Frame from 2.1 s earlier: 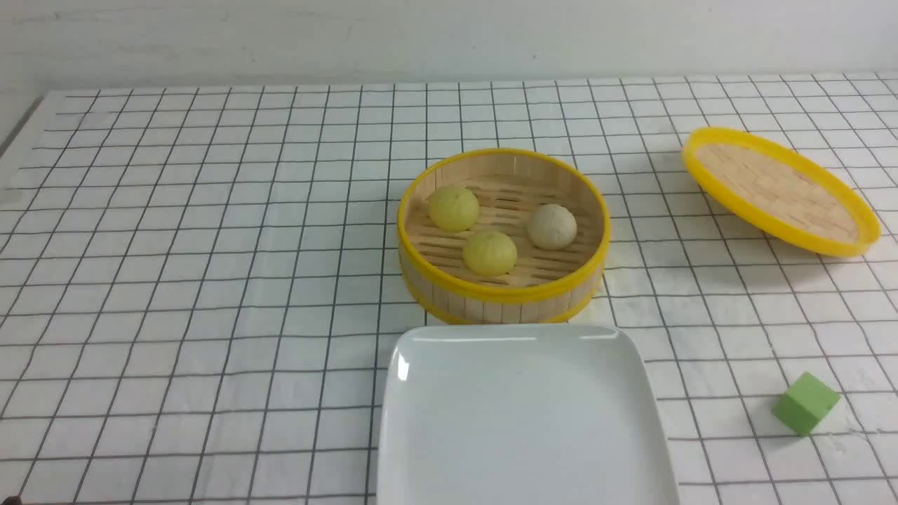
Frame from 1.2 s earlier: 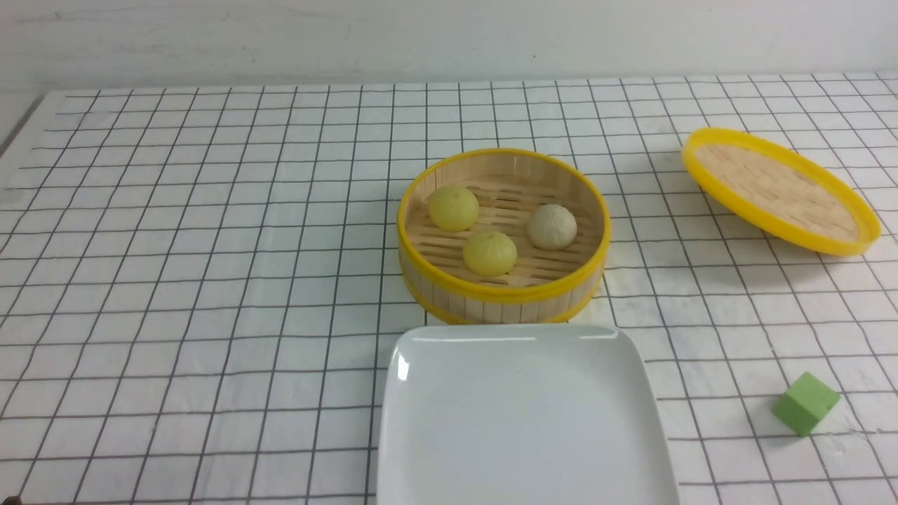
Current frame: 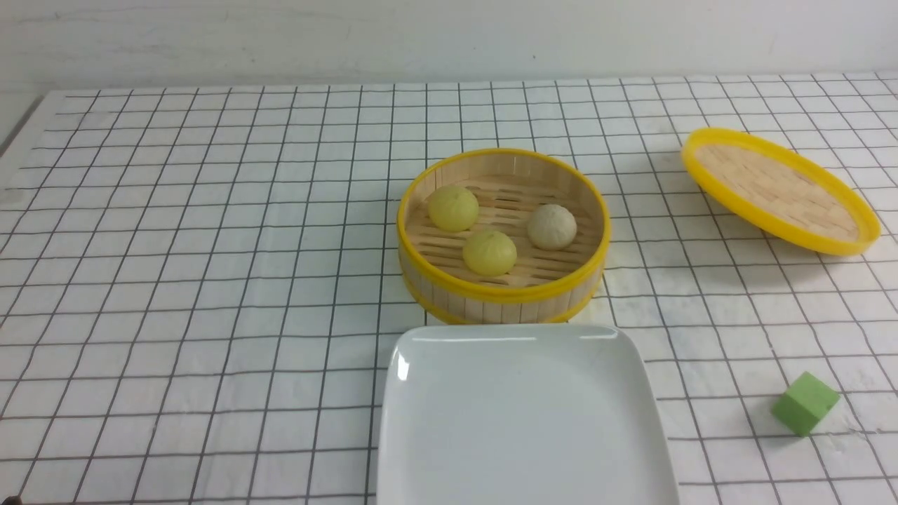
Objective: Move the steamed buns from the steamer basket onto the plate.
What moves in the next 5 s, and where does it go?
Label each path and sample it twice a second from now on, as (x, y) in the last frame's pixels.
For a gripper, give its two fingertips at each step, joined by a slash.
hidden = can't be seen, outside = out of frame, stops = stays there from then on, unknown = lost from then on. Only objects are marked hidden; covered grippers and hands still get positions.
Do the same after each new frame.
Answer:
robot's left gripper: outside outside outside outside/(2, 482) outside outside outside (44, 346)/(92, 349) (13, 104)/(65, 100) (108, 81)/(156, 87) (143, 113)/(178, 107)
robot's right gripper: outside outside outside outside outside outside outside outside (834, 102)/(856, 91) (742, 85)/(755, 76) (738, 92)/(751, 84)

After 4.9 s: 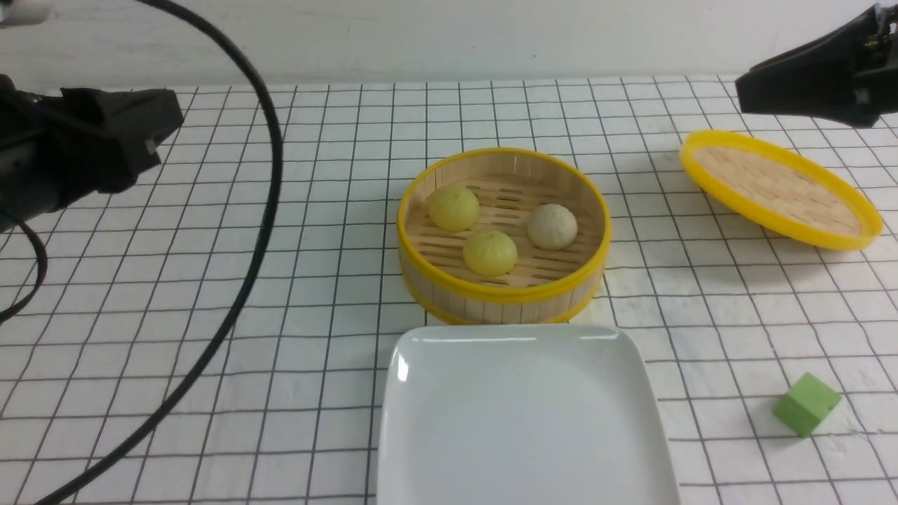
robot's left gripper: (133, 108)/(174, 107) (217, 147)/(242, 147) outside outside outside (125, 239)/(157, 239) (133, 251)/(166, 264) (144, 249)/(200, 273) (145, 262)/(200, 287) (141, 275)/(196, 300) (139, 287)/(192, 313)
robot's right gripper: (739, 92)/(751, 84) (737, 91)/(749, 82) (732, 91)/(742, 83) (731, 93)/(741, 85) (731, 91)/(741, 83) (729, 83)/(738, 76) (744, 101)/(756, 95) (632, 155)/(642, 143) (583, 147)/(598, 139) (542, 204)/(562, 191) (544, 225)/(567, 209)

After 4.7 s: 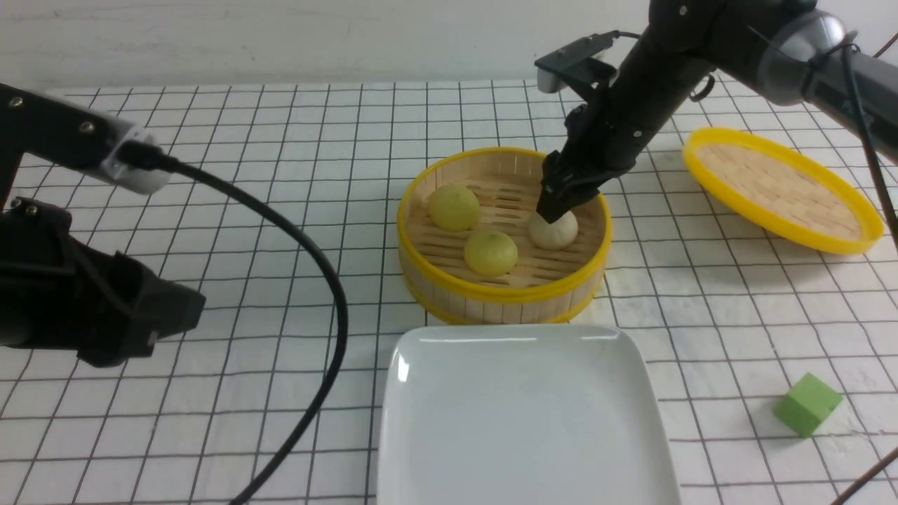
white steamed bun: (551, 226) (553, 226) (564, 188) (592, 110) (623, 149) (607, 345) (597, 370) (601, 382) (602, 388) stops
robot's left gripper: (139, 282)/(193, 309) (139, 287)/(192, 313) (138, 287)/(193, 312) (135, 271)/(191, 295) (137, 267)/(188, 289) (138, 264)/(189, 285) (143, 263)/(193, 283) (143, 264)/(194, 284) (143, 264)/(194, 284) (153, 239)/(204, 258) (204, 194)/(249, 215)
robot's right gripper: (542, 215)/(566, 199) (543, 230)/(565, 216) (561, 216)/(562, 215) (595, 79)/(597, 78) (650, 128)/(652, 128) (596, 343)/(599, 341) (592, 367)/(595, 365) (587, 385)/(610, 363) (580, 297)/(612, 267) (767, 82)/(817, 31) outside

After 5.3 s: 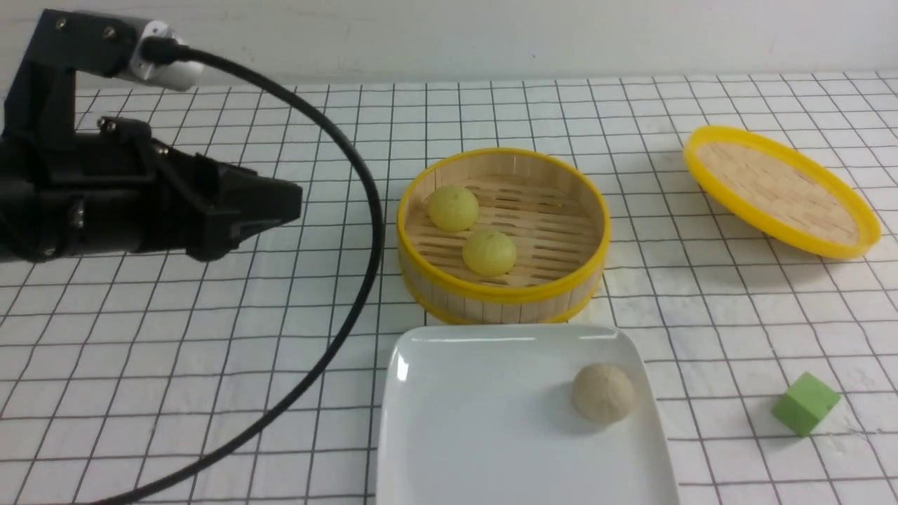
yellow steamed bun: (490, 254) (490, 254) (490, 254) (490, 254) (490, 254) (490, 253) (492, 238) (493, 220) (500, 265) (530, 378) (526, 390)
robot's left gripper: (257, 185)/(297, 202) (308, 147)/(342, 157) (347, 133)/(382, 155) (432, 168)/(463, 192) (469, 202)/(500, 223) (476, 232)/(505, 250) (493, 235)/(496, 237) (489, 161)/(491, 162) (500, 242)/(502, 243) (530, 370)/(531, 371) (523, 376)/(526, 380)

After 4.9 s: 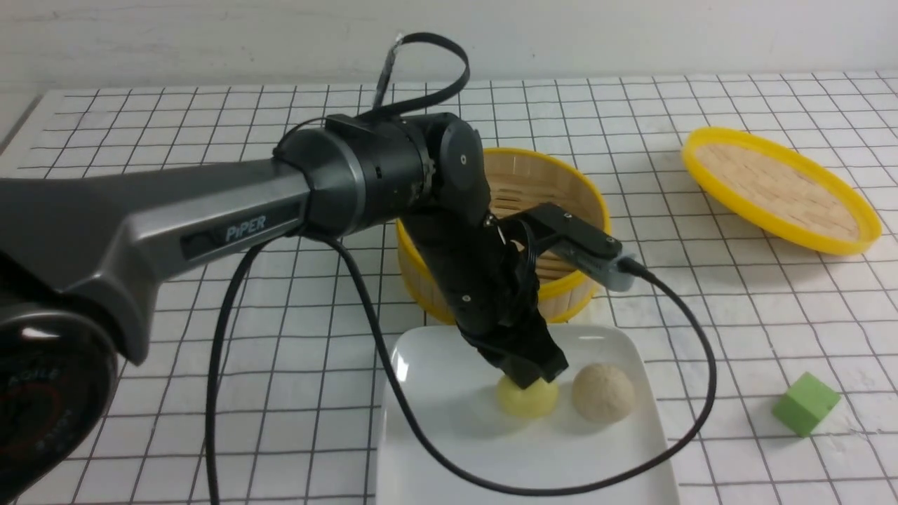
yellow steamed bun: (528, 390) (517, 396) (516, 404) stops
yellow steamed bun: hidden hidden hidden (453, 208) (453, 208) (453, 208) (453, 208) (453, 208) (450, 208) (440, 153) (465, 88)
robot's left gripper: (529, 376)/(531, 378) (504, 371)/(527, 396) (513, 207)/(548, 238) (405, 81)/(444, 112) (397, 138)/(425, 149) (443, 154)/(469, 159) (446, 180)/(469, 188) (445, 201)/(467, 209) (451, 202)/(452, 202) (439, 147)/(441, 147) (454, 58)/(456, 58)

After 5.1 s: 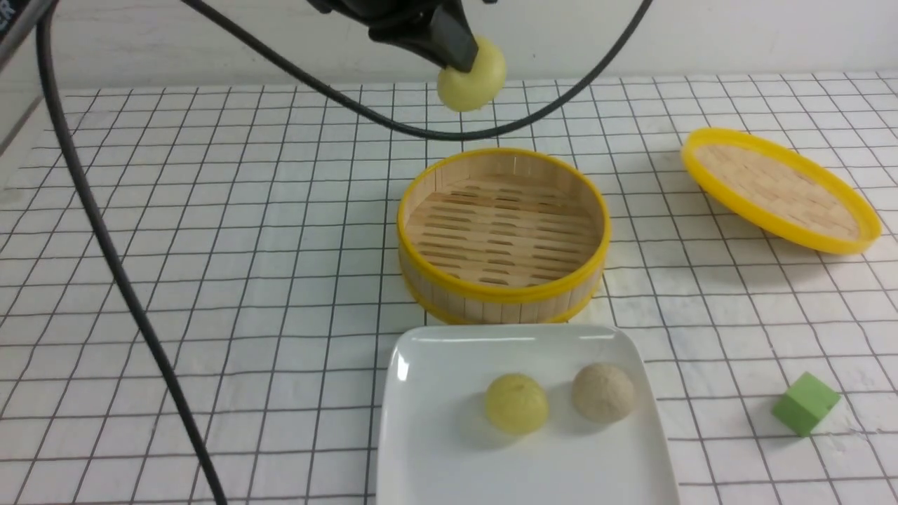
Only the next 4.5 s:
yellow steamed bun: (471, 74) (398, 160) (397, 341) (444, 396) (446, 384) (442, 379) (440, 386) (437, 414) stops
robot's left gripper: (461, 57)/(463, 57) (385, 143)/(387, 143) (386, 355)/(388, 356) (456, 389)/(457, 391) (443, 369)/(445, 370) (442, 373)/(444, 374) (440, 368)/(445, 371) (428, 368)/(453, 384) (410, 221)/(438, 241) (46, 31)/(105, 52)

